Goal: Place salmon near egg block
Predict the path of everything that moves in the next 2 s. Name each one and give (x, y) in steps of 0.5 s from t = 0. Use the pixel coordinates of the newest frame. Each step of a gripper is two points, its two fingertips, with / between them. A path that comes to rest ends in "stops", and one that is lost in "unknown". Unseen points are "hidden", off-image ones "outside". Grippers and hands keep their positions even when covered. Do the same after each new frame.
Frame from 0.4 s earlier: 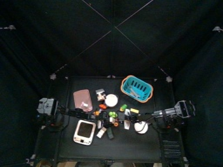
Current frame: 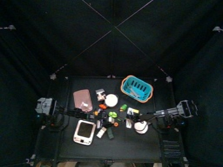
salmon sushi toy: (111, 120) (107, 119) (103, 118) (101, 117) (101, 116)
left gripper: (112, 122)/(113, 117) (107, 121)/(108, 117) (103, 120)/(104, 115) (101, 118)/(102, 114) (101, 118)/(101, 114)
right gripper: (118, 117)/(117, 119) (123, 111)/(122, 113) (123, 109)/(122, 110) (123, 107)/(122, 108) (123, 107)/(122, 108)

